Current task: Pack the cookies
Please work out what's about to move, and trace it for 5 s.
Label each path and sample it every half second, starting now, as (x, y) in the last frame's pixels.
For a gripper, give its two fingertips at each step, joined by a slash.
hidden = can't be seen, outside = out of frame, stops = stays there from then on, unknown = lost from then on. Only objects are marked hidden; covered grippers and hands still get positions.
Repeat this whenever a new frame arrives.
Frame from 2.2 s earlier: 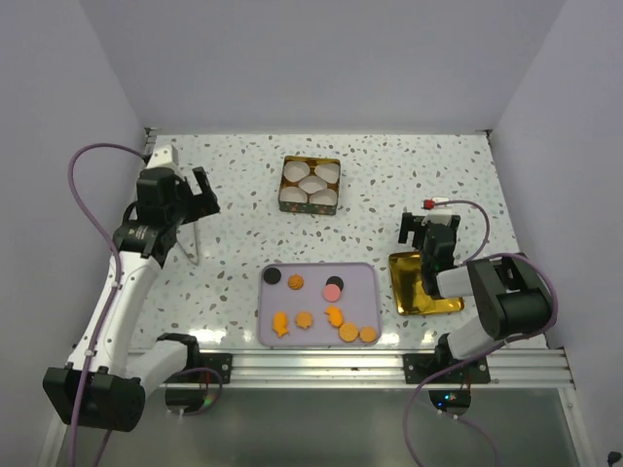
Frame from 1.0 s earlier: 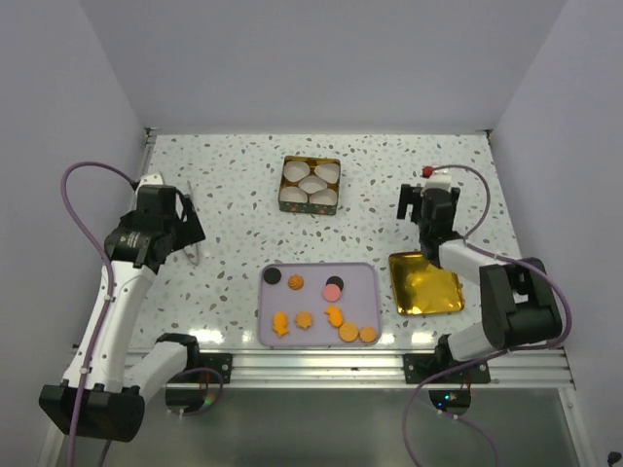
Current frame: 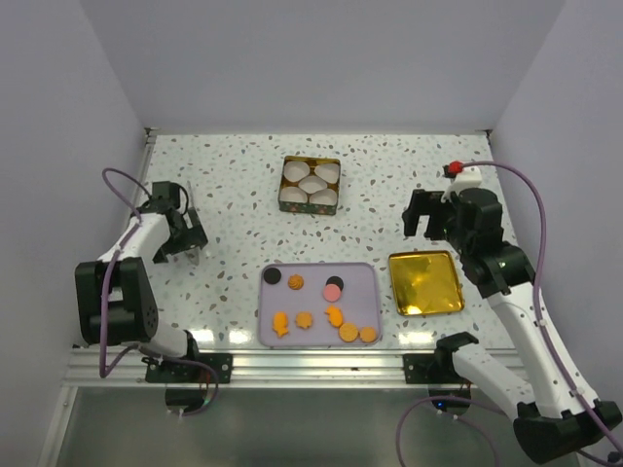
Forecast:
metal tongs: (186, 223) (186, 223) (186, 204) (192, 187) (219, 196) (262, 230) (295, 277) (306, 307) (309, 304) (310, 295) (305, 264)
pink round cookie: (331, 293) (331, 293) (331, 293) (331, 293) (331, 293) (331, 293) (331, 293) (331, 293) (330, 292) (329, 282) (323, 249)
robot's left gripper: (167, 260)/(199, 248) (176, 254)/(203, 243) (183, 246)/(195, 241) (191, 203)/(204, 199) (205, 213)/(218, 210) (248, 244)/(263, 247) (268, 304)/(283, 312) (277, 313)/(296, 323) (284, 311)/(300, 320) (291, 306)/(304, 313) (288, 280)/(300, 285)
robot's right gripper: (404, 214)/(441, 212) (400, 218)/(436, 215) (394, 219)/(430, 213) (380, 210)/(413, 210) (371, 210)/(402, 212) (369, 208)/(402, 210) (374, 213)/(408, 215) (377, 216)/(412, 217) (379, 220)/(414, 221) (380, 225)/(415, 224) (379, 226)/(414, 225)

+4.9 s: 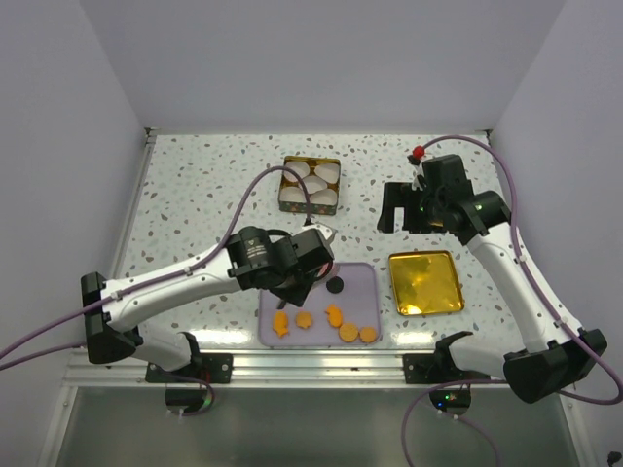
metal tongs: (310, 283) (289, 204) (287, 178) (288, 174) (288, 172) (288, 164) (290, 173) (304, 220) (313, 272) (311, 291) (311, 294)
pink round cookie: (330, 269) (303, 190) (297, 170) (296, 167) (296, 173) (296, 173) (296, 173) hidden (296, 173) stops
robot's left gripper: (290, 290)/(302, 297) (275, 218)/(287, 220) (273, 190)/(284, 191) (277, 184)/(289, 186) (275, 183)/(289, 184) (274, 174)/(290, 175) (274, 174)/(288, 176) (290, 231)/(305, 238) (290, 280)/(305, 289) (286, 297)/(300, 307) (289, 301)/(302, 310)
robot's right gripper: (379, 226)/(414, 225) (376, 227)/(410, 228) (378, 232)/(412, 233) (376, 233)/(410, 234) (375, 234)/(409, 234) (375, 234)/(408, 235) (374, 234)/(407, 235) (374, 234)/(408, 235) (375, 235)/(409, 236) stops

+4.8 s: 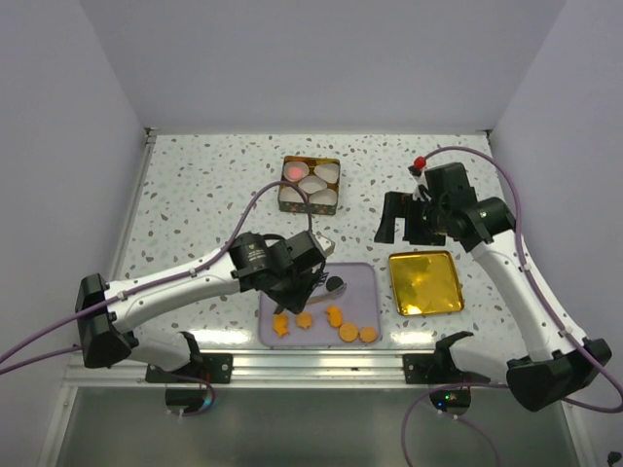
metal tongs: (311, 293) (311, 296) (324, 266) (322, 217) (314, 174) (317, 173) (317, 172) (317, 171) (316, 167) (287, 182) (281, 239)
black sandwich cookie: (335, 284) (335, 282) (346, 253) (338, 202) (324, 159) (328, 162) (329, 162) (330, 164) (330, 174) stops
robot's left gripper: (288, 300)/(302, 309) (290, 302)/(302, 310) (304, 281)/(315, 288) (305, 211)/(317, 216) (297, 183)/(309, 186) (306, 183)/(317, 185) (308, 183)/(319, 185) (306, 182)/(320, 185) (301, 177)/(317, 180) (267, 192)/(285, 195) (259, 256)/(276, 260)
robot's right gripper: (377, 238)/(410, 240) (379, 241)/(413, 242) (379, 242)/(413, 244) (384, 246)/(419, 248) (386, 249)/(420, 251) (383, 251)/(417, 252) (380, 252)/(415, 250) (380, 252)/(415, 250) (379, 254)/(414, 253) (374, 253)/(407, 252) (368, 251)/(400, 251)

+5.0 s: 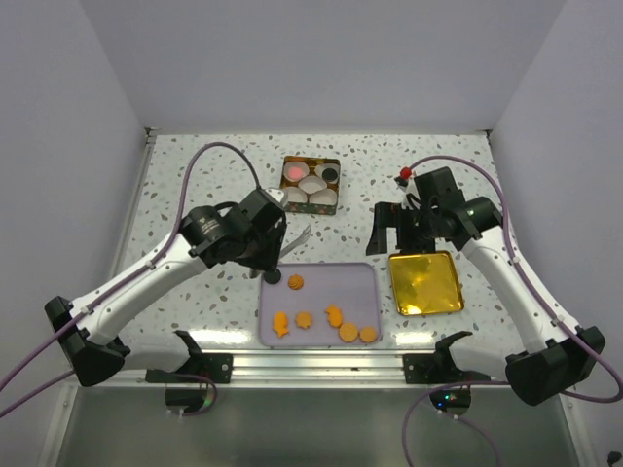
metal tongs: (280, 245) (274, 277) (271, 296) (273, 298) (276, 295) (286, 276) (289, 234) (290, 193) (300, 191) (306, 190) (306, 189)
orange swirl cookie: (295, 282) (295, 282) (295, 282) (294, 282) (295, 277) (304, 263) (305, 223) (301, 182) (310, 182) (317, 183) (320, 185)
robot's left gripper: (258, 259)/(276, 264) (248, 294)/(264, 298) (248, 310)/(264, 314) (251, 312)/(267, 316) (254, 313)/(267, 316) (269, 290)/(281, 294) (273, 248)/(285, 251) (274, 207)/(286, 210) (282, 201)/(294, 203) (292, 197)/(303, 199) (290, 194)/(304, 197)

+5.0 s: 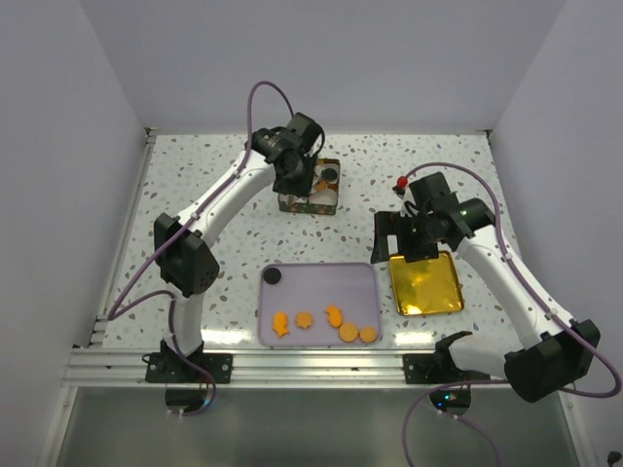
metal tongs: (306, 189) (300, 181) (282, 196) (265, 225) (256, 266) (249, 285) (250, 288) (252, 290) (254, 289) (256, 285) (264, 268)
black sandwich cookie: (272, 275) (272, 275) (272, 275) (272, 275) (272, 275) (272, 275) (272, 275) (271, 274) (271, 271) (271, 270) (279, 255)
robot's left gripper: (289, 194)/(304, 197) (287, 187)/(303, 189) (268, 205)/(284, 207) (250, 242)/(267, 243) (234, 286)/(250, 288) (227, 305)/(242, 306) (228, 310)/(243, 311) (232, 307)/(247, 308) (234, 307)/(250, 308) (237, 304)/(251, 305) (244, 283)/(257, 285)

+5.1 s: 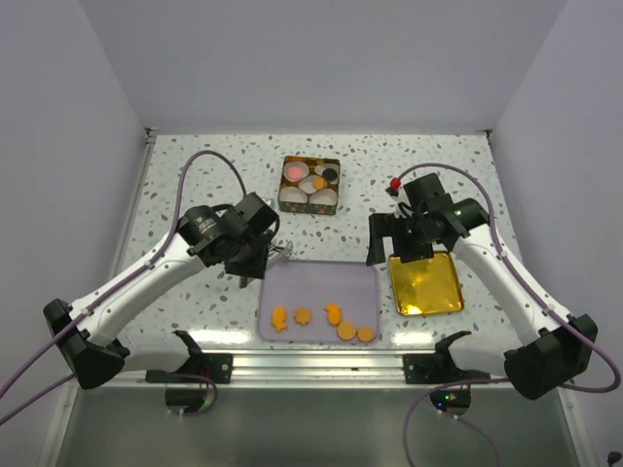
metal tongs: (267, 262) (286, 233) (288, 208) (283, 203) (284, 202) (282, 201) (272, 203) (281, 248) (293, 282) (304, 311) (311, 335)
black sandwich cookie: (282, 249) (301, 223) (301, 199) (293, 196) stops
robot's left gripper: (249, 273)/(263, 275) (269, 244)/(282, 247) (273, 217)/(285, 219) (267, 211)/(280, 214) (269, 209)/(283, 212) (268, 207)/(285, 210) (253, 211)/(271, 215) (256, 260)/(273, 265) (267, 300)/(282, 307) (278, 321)/(293, 330) (283, 342)/(299, 352)
robot's right gripper: (368, 262)/(401, 260) (377, 269)/(410, 266) (385, 273)/(420, 270) (389, 276)/(424, 272) (389, 276)/(425, 273) (389, 277)/(424, 273) (387, 280)/(422, 276) (376, 275)/(410, 273) (372, 272)/(405, 271) (373, 274)/(406, 273) (374, 277)/(407, 276)

